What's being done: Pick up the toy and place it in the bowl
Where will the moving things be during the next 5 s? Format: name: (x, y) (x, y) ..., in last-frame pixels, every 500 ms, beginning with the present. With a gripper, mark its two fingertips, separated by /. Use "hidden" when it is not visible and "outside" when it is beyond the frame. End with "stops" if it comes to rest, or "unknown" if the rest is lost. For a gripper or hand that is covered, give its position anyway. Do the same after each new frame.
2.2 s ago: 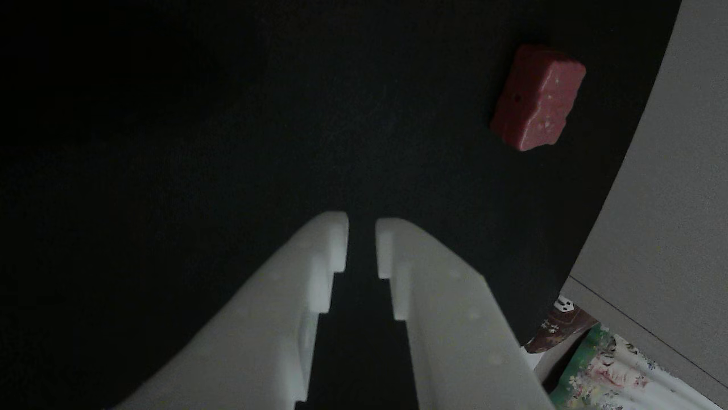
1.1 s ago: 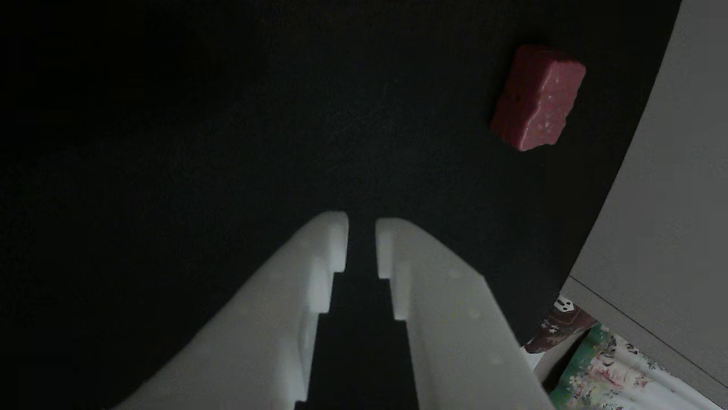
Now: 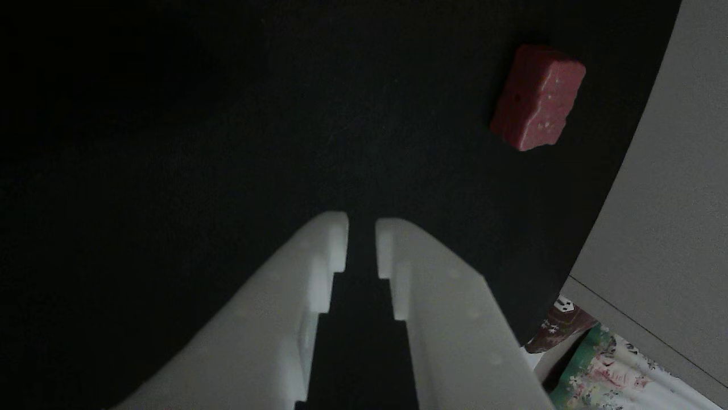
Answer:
pink meat cube toy: (538, 98) (538, 98) (520, 95) (479, 91) (419, 104) (382, 136) (362, 162) (421, 138) (375, 143) (390, 150) (455, 186)
white gripper: (339, 213)/(384, 220) (339, 213)/(384, 220) (339, 213)/(384, 220) (339, 213)/(384, 220) (339, 213)/(385, 219) (340, 212)/(386, 219) (340, 212)/(387, 219) (340, 212)/(387, 219) (340, 212)/(453, 214) (340, 212)/(661, 238) (340, 212)/(661, 238)

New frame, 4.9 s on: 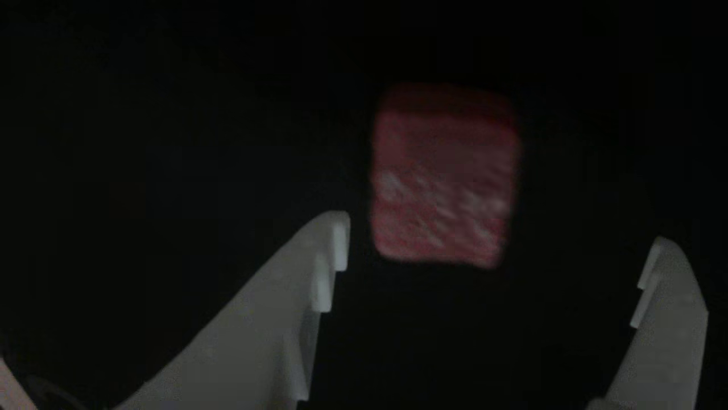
pink meat cube toy: (445, 175) (497, 227) (427, 215) (421, 215) (421, 215) (421, 215) (421, 215) (421, 215) (413, 174) (400, 112) hidden
white gripper: (340, 212)/(661, 238) (340, 212)/(661, 238) (338, 212)/(520, 216) (333, 211)/(507, 218) (333, 211)/(507, 218) (333, 211)/(506, 218) (333, 211)/(506, 217) (332, 212)/(506, 217) (334, 212)/(564, 225) (339, 212)/(565, 227) (340, 212)/(420, 216)

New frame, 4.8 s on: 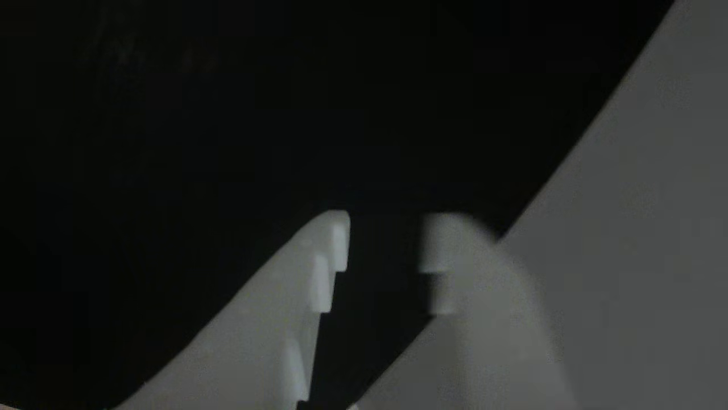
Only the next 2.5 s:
white gripper: (340, 212)/(435, 214) (339, 213)/(399, 218) (339, 214)/(384, 220) stops

